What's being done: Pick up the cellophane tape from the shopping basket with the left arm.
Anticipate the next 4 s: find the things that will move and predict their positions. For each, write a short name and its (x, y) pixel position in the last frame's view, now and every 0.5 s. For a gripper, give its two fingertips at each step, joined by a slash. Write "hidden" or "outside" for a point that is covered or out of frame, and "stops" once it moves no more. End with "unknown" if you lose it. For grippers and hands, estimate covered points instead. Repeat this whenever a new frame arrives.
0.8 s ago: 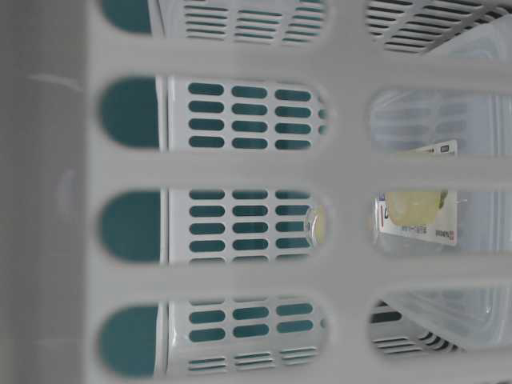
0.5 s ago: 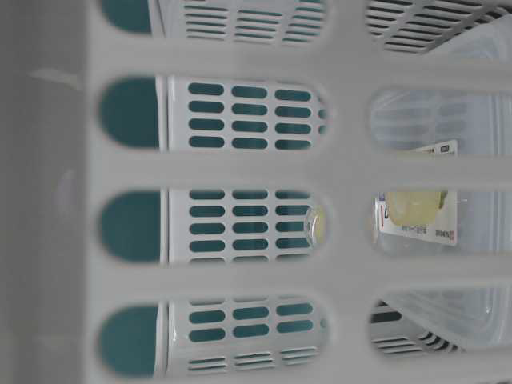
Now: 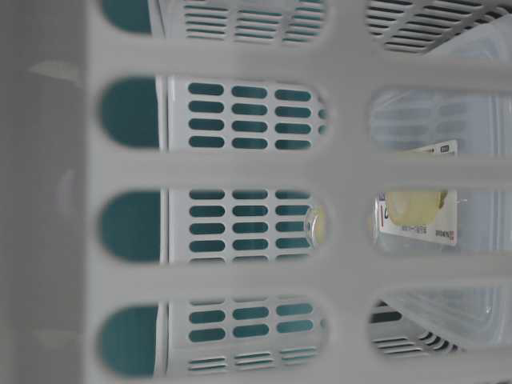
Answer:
yellowish cellophane tape roll: (413, 190) (413, 190) (413, 190) (413, 190) (408, 196) (101, 201) hidden (66, 202) (67, 202)
black and white robot gripper: outside (190, 250)/(182, 230) (315, 202)/(275, 196) (438, 183)/(390, 183) (449, 186)/(419, 184) (115, 182)/(99, 182) outside outside outside

